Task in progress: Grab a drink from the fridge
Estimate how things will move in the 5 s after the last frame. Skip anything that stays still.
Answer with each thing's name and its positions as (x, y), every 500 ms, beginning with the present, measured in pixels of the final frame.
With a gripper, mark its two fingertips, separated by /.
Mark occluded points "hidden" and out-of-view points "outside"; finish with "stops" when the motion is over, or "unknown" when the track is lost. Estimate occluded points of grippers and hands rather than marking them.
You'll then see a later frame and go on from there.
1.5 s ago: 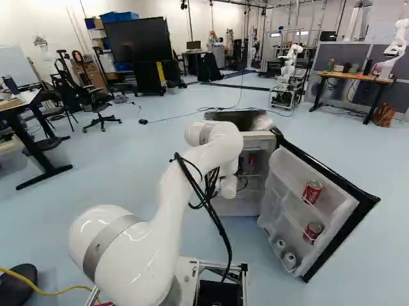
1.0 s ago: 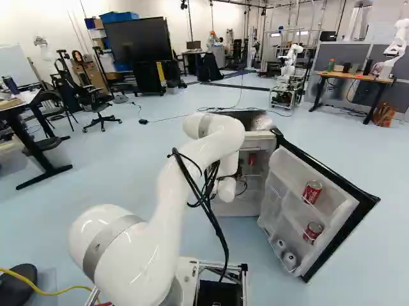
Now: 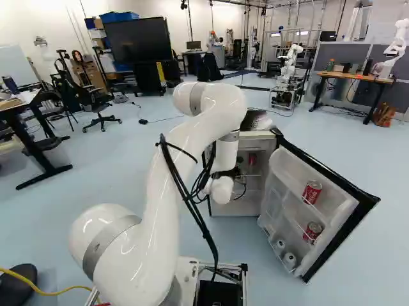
red soda can: (233, 169) (231, 169) (229, 170) (229, 166) (228, 161) (227, 156) (227, 151) (226, 145) (225, 141) (225, 137) (225, 135)
robot gripper: (227, 167)/(238, 168) (225, 167)/(237, 167) (223, 166)/(235, 167) (222, 163)/(235, 163) (221, 158)/(234, 159) (220, 153)/(234, 154) (220, 148)/(234, 149) (219, 142)/(234, 142) (218, 137)/(233, 137) (218, 134)/(232, 134) (218, 131)/(232, 131)

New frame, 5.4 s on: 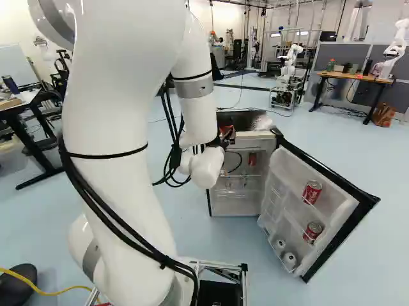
red soda can: (226, 132) (226, 129) (226, 127) (227, 125) stops
robot gripper: (219, 128)/(233, 128) (219, 125)/(233, 125) (219, 123)/(233, 123) (220, 121)/(233, 121) (219, 120)/(235, 120) (216, 119)/(240, 119) (218, 117)/(245, 117) (224, 113)/(254, 114) (234, 110)/(266, 110) (245, 107)/(279, 108) (259, 110)/(294, 114)

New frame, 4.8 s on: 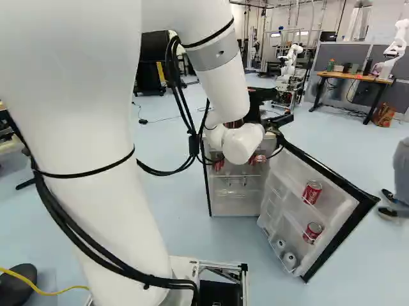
robot gripper: (253, 108)/(288, 111) (267, 113)/(304, 118) (282, 118)/(320, 125) (296, 123)/(335, 131) (309, 128)/(350, 137) (320, 133)/(363, 143) (326, 139)/(371, 149) (328, 145)/(375, 155) (329, 152)/(374, 162) (328, 159)/(370, 170) (324, 163)/(364, 176)

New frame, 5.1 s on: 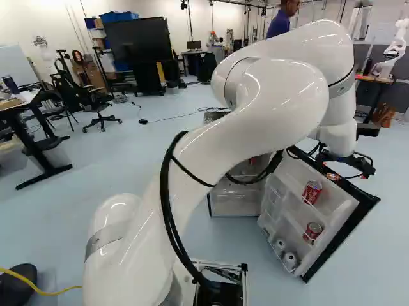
black mini fridge door: (310, 208) (308, 208) (304, 209) (295, 212) (287, 212) (280, 212) (268, 211) (258, 208) (252, 205) (249, 202) (248, 200)
robot gripper: (323, 164)/(363, 177) (320, 165)/(360, 180) (317, 167)/(356, 183) (312, 170)/(352, 186) (307, 172)/(347, 189) (302, 175)/(342, 191) (296, 177)/(336, 195) (288, 180)/(327, 198) (277, 183)/(317, 201) (266, 185)/(304, 202) (253, 186)/(290, 202)

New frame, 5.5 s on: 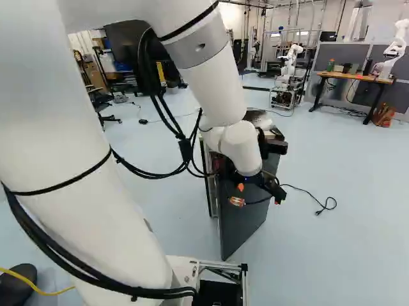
black mini fridge door: (246, 197) (245, 194) (244, 192) (243, 189) (242, 186) (242, 183) (241, 181) (241, 178) stops
robot gripper: (241, 187)/(277, 203) (231, 183)/(265, 195) (220, 178)/(254, 186) (212, 173)/(244, 178) (209, 166)/(240, 169) (208, 160)/(238, 162) (208, 156)/(237, 157) (208, 151)/(236, 151) (209, 149)/(236, 149) stops

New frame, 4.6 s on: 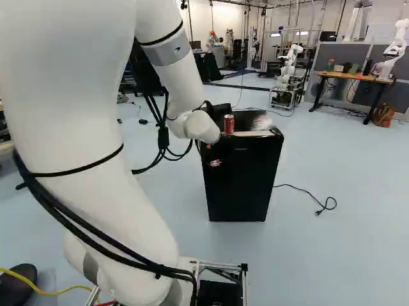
robot gripper: (209, 147)/(236, 147) (207, 145)/(235, 146) (206, 138)/(236, 138) (208, 127)/(237, 127) (211, 119)/(239, 119) (212, 119)/(240, 119) (214, 124)/(240, 125) (214, 127)/(240, 128) (216, 125)/(238, 126) (221, 121)/(233, 122) (221, 117)/(233, 118)

